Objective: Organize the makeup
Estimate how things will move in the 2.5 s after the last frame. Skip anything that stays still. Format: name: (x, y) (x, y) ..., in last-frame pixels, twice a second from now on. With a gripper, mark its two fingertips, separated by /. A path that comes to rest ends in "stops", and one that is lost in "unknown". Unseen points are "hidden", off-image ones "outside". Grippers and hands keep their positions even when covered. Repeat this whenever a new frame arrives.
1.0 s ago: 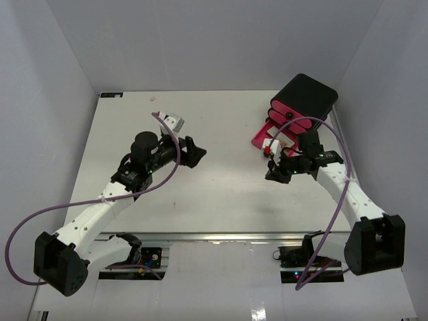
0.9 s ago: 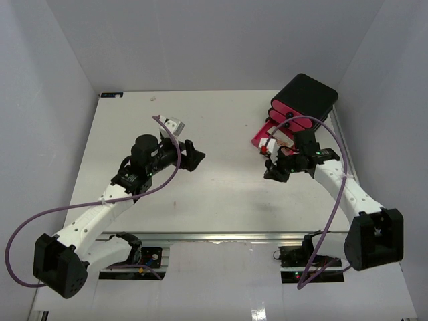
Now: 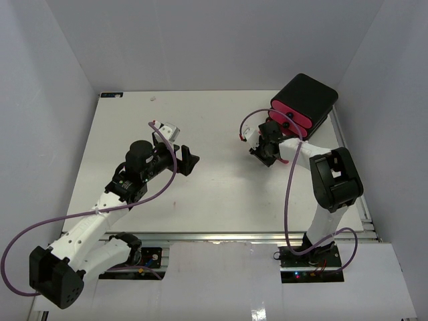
pink drawer with black knob: (279, 138) (288, 128) (291, 124) stops
robot's right gripper: (265, 162)/(267, 159) (273, 152)/(283, 140) (280, 148)/(292, 135) (275, 153)/(287, 139) (279, 146)/(298, 129) (292, 159)/(316, 152)

